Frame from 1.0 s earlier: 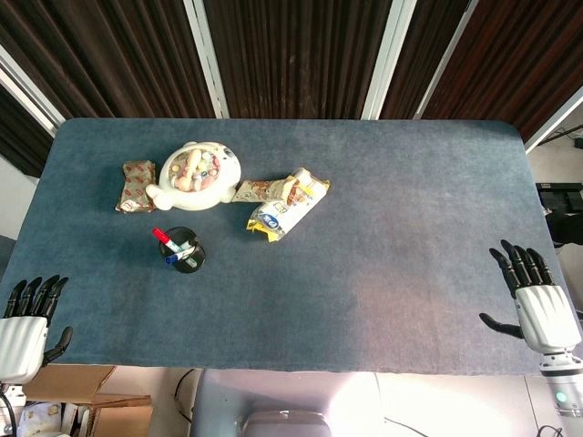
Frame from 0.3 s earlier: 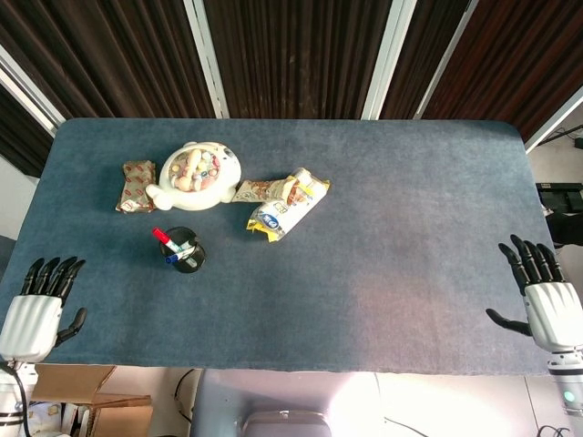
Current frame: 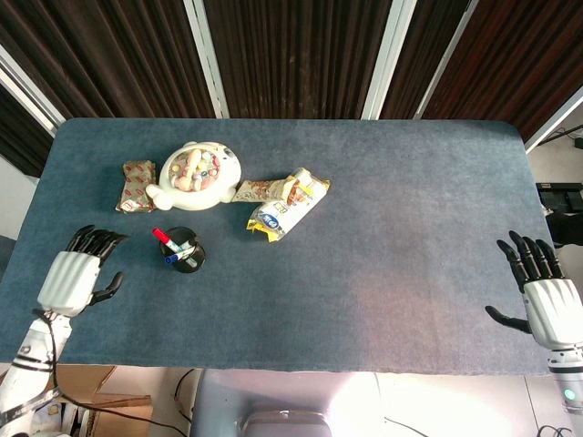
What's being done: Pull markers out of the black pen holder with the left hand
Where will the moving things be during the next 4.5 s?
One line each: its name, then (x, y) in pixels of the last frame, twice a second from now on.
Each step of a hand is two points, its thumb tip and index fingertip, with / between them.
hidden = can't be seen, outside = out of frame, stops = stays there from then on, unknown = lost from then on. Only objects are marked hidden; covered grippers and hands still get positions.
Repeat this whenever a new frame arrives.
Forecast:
blue-capped marker: (181, 255) (181, 255) (181, 255) (181, 255) (180, 253) (180, 254) (228, 236) (246, 234) (262, 244) (262, 244)
left robot hand: (121, 273)/(128, 237) (173, 269)/(182, 244) (173, 267)/(177, 248) (173, 264)/(176, 248) (176, 263)/(177, 249) (179, 266)/(179, 251) (227, 248)/(232, 230) (242, 249)/(254, 228) (227, 259)/(244, 227) (128, 258)/(132, 206)

